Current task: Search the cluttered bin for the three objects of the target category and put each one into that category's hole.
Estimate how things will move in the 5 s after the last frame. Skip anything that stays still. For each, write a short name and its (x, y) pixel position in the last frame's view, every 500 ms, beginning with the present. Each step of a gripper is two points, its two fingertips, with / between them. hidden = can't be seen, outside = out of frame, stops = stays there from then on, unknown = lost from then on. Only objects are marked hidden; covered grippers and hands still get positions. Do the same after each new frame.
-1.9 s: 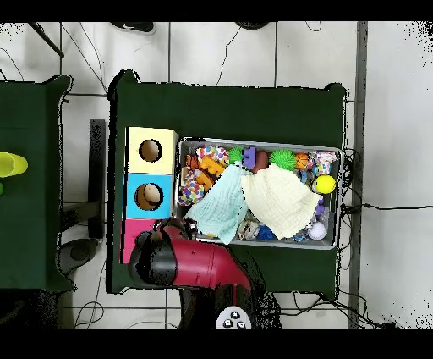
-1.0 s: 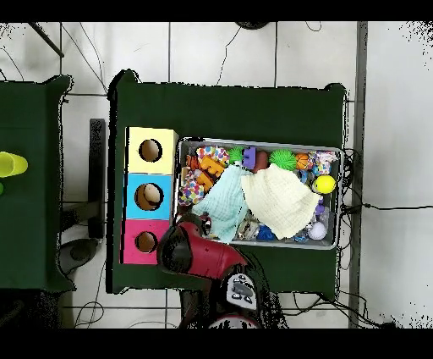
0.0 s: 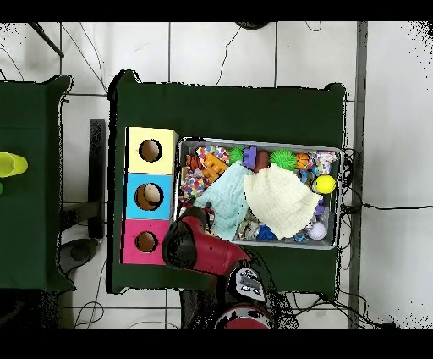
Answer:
crumpled polka-dot paper: (194, 188) (193, 189) (193, 190) (193, 189) (194, 189) (194, 188) (195, 187) (196, 186) (196, 186) (196, 185) (194, 176)
gripper: (195, 199)/(207, 202) (187, 205)/(199, 207) (184, 208)/(196, 210) (184, 206)/(196, 209) (182, 201)/(195, 204) (183, 193)/(196, 196) (184, 189)/(197, 191) (185, 190)/(197, 192) (191, 189)/(192, 189) (192, 187)/(192, 187) (194, 181)/(194, 181)

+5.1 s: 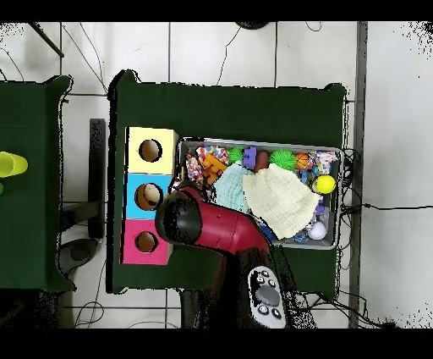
crumpled polka-dot paper: (194, 174) (177, 169) (154, 171) (147, 170) (149, 167) (150, 161) (151, 154) stops
gripper: (192, 180)/(192, 180) (171, 177)/(171, 177) (144, 178)/(144, 178) (131, 180)/(131, 180) (140, 170)/(140, 170) (148, 161)/(148, 161) (146, 151)/(146, 151) (143, 147)/(143, 147) (133, 144)/(146, 147) (132, 144)/(146, 147) (135, 145)/(150, 148)

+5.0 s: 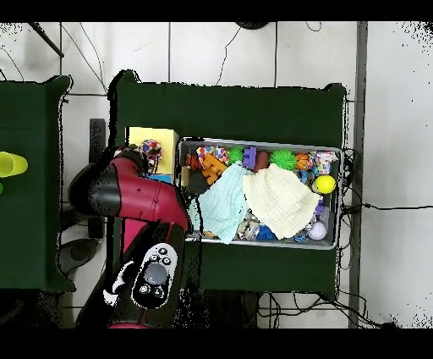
gripper: (136, 145)/(150, 149) (133, 146)/(148, 150) (131, 145)/(145, 148) (129, 143)/(144, 146) (135, 143)/(137, 144) (135, 143)/(135, 143) (138, 144)/(138, 144) (146, 153)/(146, 153) (151, 156)/(151, 156) (151, 156)/(151, 156) (151, 140)/(151, 140)

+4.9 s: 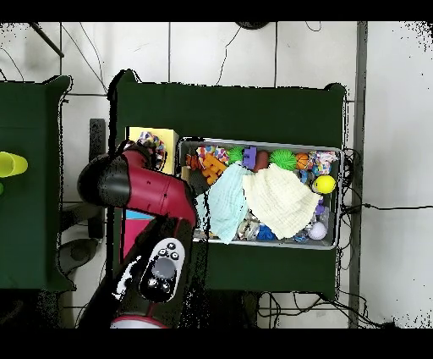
gripper: (151, 143)/(151, 143) (147, 136)/(147, 136) (140, 146)/(140, 146) (143, 155)/(143, 155) (144, 155)/(144, 155) (139, 153)/(153, 156) (146, 149)/(159, 153) (144, 145)/(158, 148) (141, 142)/(155, 146) (138, 147)/(153, 151) (142, 151)/(142, 151)

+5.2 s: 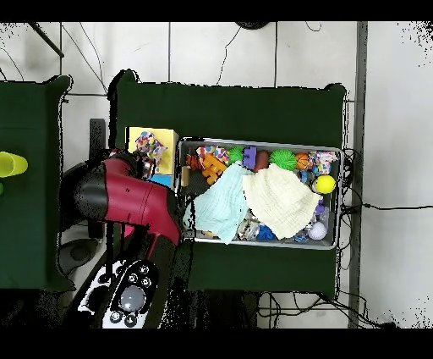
gripper: (141, 151)/(141, 151) (144, 155)/(144, 155) (142, 162)/(142, 162) (143, 162)/(143, 162) (144, 159)/(144, 159) (144, 158)/(144, 158) (144, 157)/(144, 157) (143, 158)/(143, 158) (137, 162)/(137, 162) (137, 154)/(137, 154) (141, 143)/(141, 143)

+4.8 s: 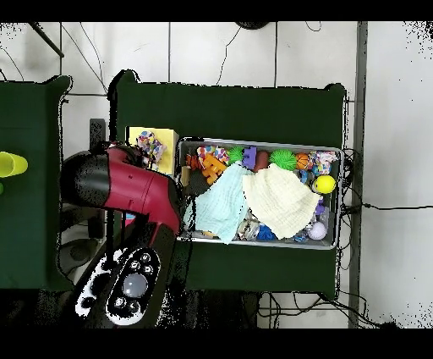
gripper: (138, 148)/(138, 148) (145, 141)/(145, 141) (148, 144)/(148, 144) (151, 147)/(151, 147) (157, 151)/(157, 151) (157, 151)/(157, 151) (155, 151)/(155, 151) (145, 146)/(145, 146) (142, 140)/(142, 140) (171, 131)/(171, 131) (186, 130)/(186, 130)

